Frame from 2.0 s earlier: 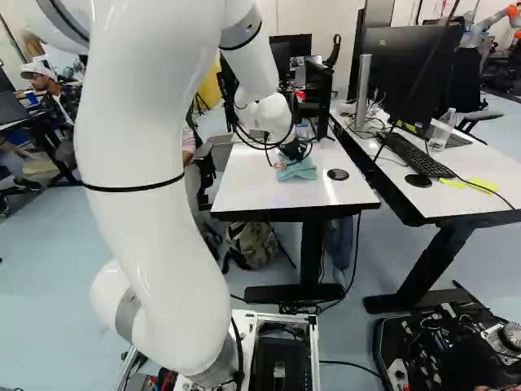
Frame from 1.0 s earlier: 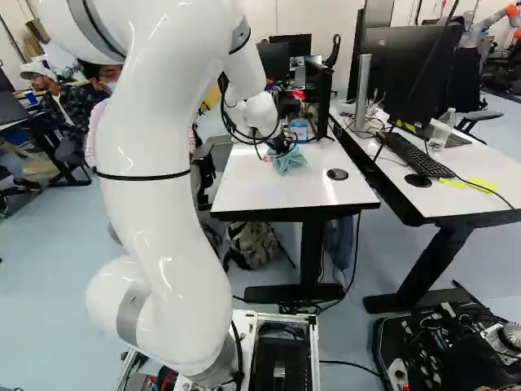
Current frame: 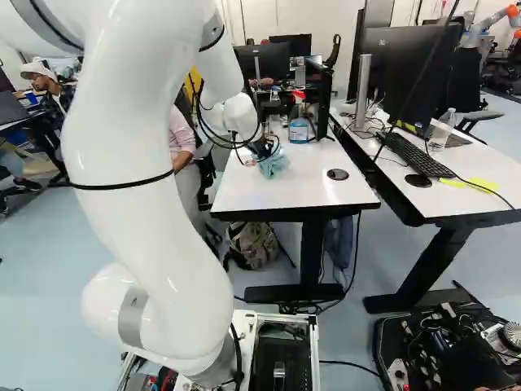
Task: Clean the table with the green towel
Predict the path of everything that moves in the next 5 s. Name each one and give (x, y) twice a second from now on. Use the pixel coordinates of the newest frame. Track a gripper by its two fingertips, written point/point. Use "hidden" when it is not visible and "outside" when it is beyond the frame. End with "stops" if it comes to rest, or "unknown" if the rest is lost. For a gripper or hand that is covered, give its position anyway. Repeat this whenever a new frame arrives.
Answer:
green towel: (273, 164) (273, 169) (278, 173) (287, 172) (296, 171) (304, 169) (304, 169) (302, 170) (300, 171) (299, 164) (297, 157)
robot's right gripper: (268, 165)/(270, 165) (266, 171)/(268, 171) (275, 173)/(278, 174) (287, 173)/(290, 174) (300, 173)/(302, 173) (306, 168)/(309, 169) (306, 166)/(309, 166) (304, 167)/(306, 167) (300, 169)/(303, 169) (300, 162)/(302, 162) (299, 155)/(301, 155)

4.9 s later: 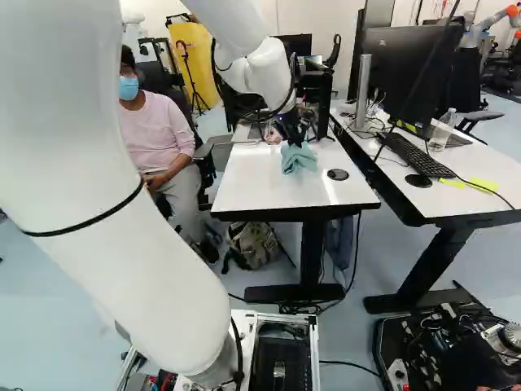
green towel: (298, 157) (296, 156) (296, 156) (305, 157) (321, 158) (333, 158) (342, 158) (345, 169) (344, 187) stops
robot's right gripper: (299, 155)/(302, 156) (296, 156)/(299, 156) (295, 153)/(298, 154) (306, 154)/(308, 154) (321, 156)/(324, 156) (339, 155)/(342, 156) (348, 154)/(351, 155) (343, 153)/(356, 156) (327, 147)/(374, 157) (327, 146)/(374, 156) (322, 147)/(369, 157)

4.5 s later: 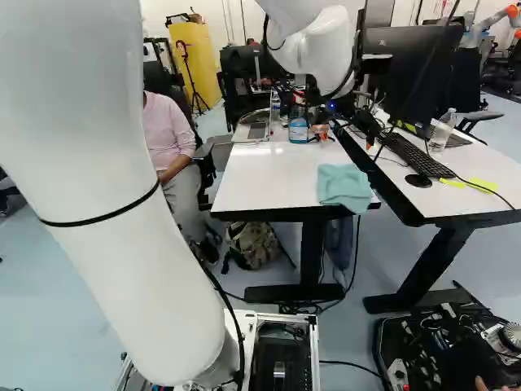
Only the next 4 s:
robot's right gripper: (327, 146)/(374, 156) (322, 147)/(369, 157) (312, 149)/(356, 157) (296, 152)/(337, 159) (275, 157)/(315, 163) (254, 165)/(293, 168) (239, 171)/(279, 173) (229, 176)/(269, 177) (224, 179)/(265, 179)

